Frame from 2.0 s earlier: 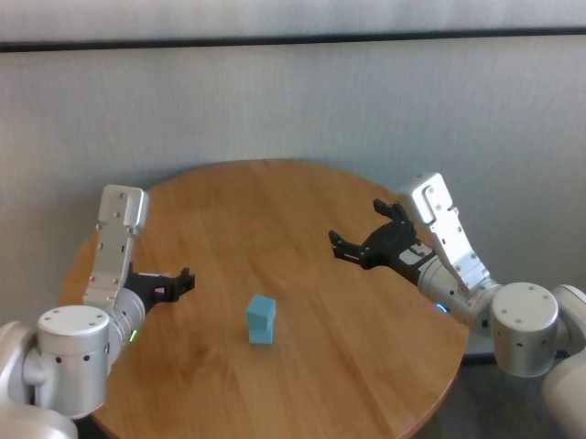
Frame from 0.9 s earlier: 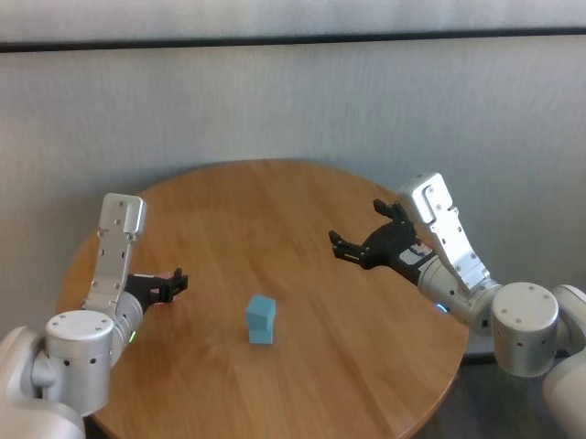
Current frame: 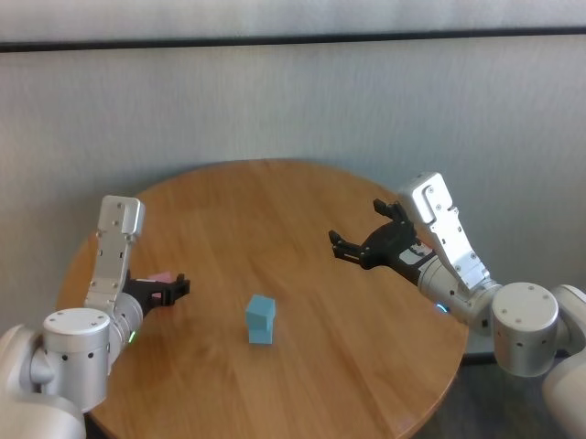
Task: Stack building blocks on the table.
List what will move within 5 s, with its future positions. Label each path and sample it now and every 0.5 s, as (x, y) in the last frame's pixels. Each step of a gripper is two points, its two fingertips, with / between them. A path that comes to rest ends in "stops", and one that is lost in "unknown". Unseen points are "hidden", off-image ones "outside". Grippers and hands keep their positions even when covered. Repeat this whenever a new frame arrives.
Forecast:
pink block: (160, 289) (160, 289) (160, 289) (160, 289) (156, 288) (157, 287) (161, 273) (169, 247) (204, 239) (228, 248) (245, 274)
robot's left gripper: (129, 269)/(179, 274) (129, 268)/(180, 273) (130, 268)/(180, 273) (134, 268)/(176, 272) (142, 269)/(167, 271) (147, 267)/(167, 269) (151, 251)/(171, 255) (161, 223)/(180, 231) (201, 212)/(220, 223) (231, 220)/(248, 233) (249, 246)/(265, 259)

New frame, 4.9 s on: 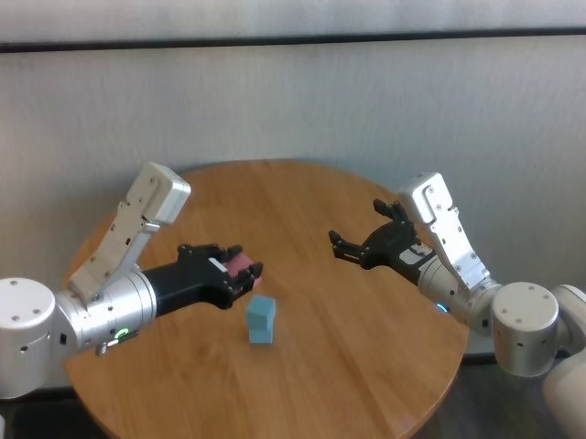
pink block: (243, 271) (254, 287) (258, 297) (257, 290) (257, 290) (258, 292) (258, 294) stops
robot's left gripper: (245, 241)/(262, 254) (259, 261)/(274, 276) (266, 269)/(280, 283) (264, 266)/(278, 280) (265, 265)/(279, 279) (265, 266)/(279, 280) (265, 267)/(279, 281) (265, 269)/(278, 282) (263, 270)/(277, 284) (263, 269)/(278, 284) (259, 265)/(283, 289)

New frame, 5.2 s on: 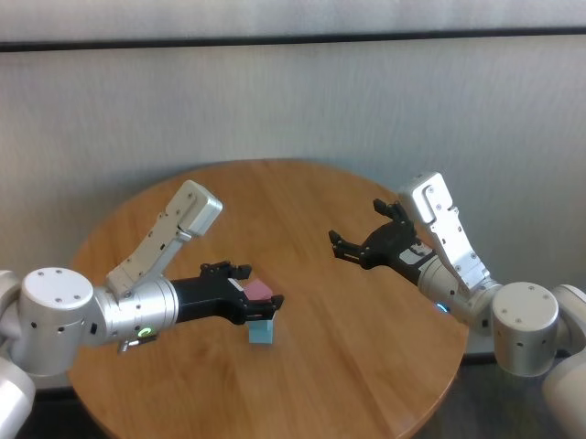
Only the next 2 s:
robot's left gripper: (258, 263)/(287, 291) (255, 251)/(289, 284) (209, 208)/(251, 234) (145, 186)/(195, 203) (137, 186)/(188, 202)

